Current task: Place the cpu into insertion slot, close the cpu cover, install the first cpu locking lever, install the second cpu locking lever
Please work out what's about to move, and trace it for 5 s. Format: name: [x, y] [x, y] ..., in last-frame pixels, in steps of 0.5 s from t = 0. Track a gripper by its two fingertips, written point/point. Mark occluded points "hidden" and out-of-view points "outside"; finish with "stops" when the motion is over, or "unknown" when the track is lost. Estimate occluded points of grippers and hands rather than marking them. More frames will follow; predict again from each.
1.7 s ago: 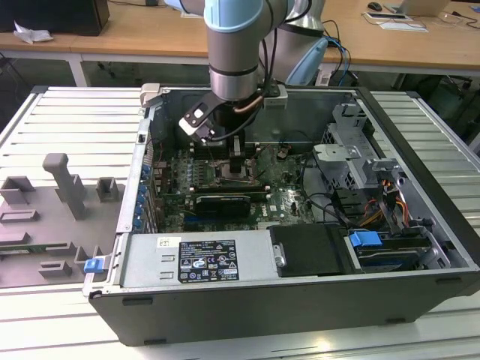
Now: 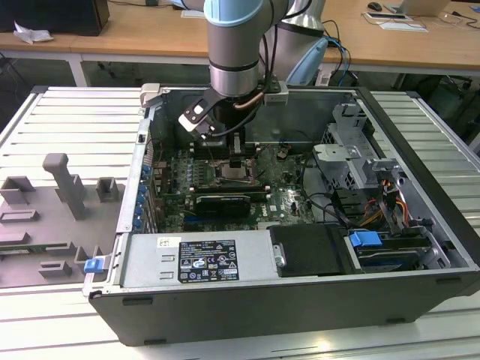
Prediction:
gripper: [236, 167]/[236, 167] [236, 165]/[236, 164] [236, 161]/[236, 161] [241, 158]/[241, 158] [251, 154]/[251, 154] [254, 154]/[254, 153] [254, 150]/[254, 150] [258, 150]/[258, 150] [266, 149]/[266, 149] [275, 149]/[275, 149] [277, 149]/[277, 149]

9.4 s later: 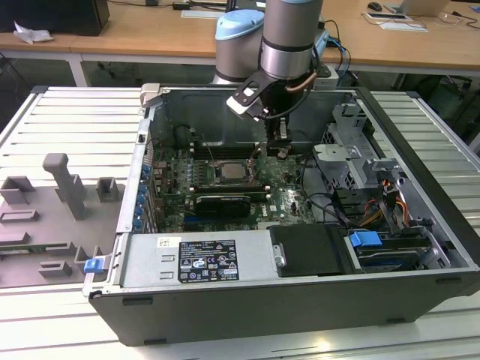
metal cpu socket cover: [255, 157] [254, 157] [253, 157] [253, 157] [252, 157] [251, 157] [251, 157] [250, 157] [246, 158] [241, 161] [235, 169]
gripper: [272, 155]/[272, 155] [271, 156]/[271, 155] [270, 156]/[270, 155] [268, 156]/[268, 155] [267, 156]/[267, 155] [266, 156]/[266, 155] [264, 156]/[264, 155] [262, 156]/[262, 155] [261, 156]/[261, 156] stops

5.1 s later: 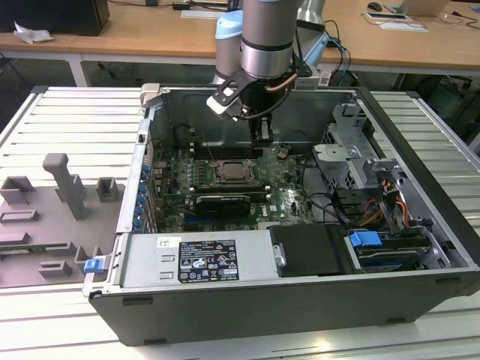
gripper: [257, 156]/[257, 156] [249, 160]/[249, 159] [244, 161]/[244, 161] [238, 161]/[238, 161] [236, 162]/[236, 161] [235, 162]/[235, 161] [234, 161]/[234, 161] [234, 156]/[234, 155] [234, 151]/[234, 151] stops

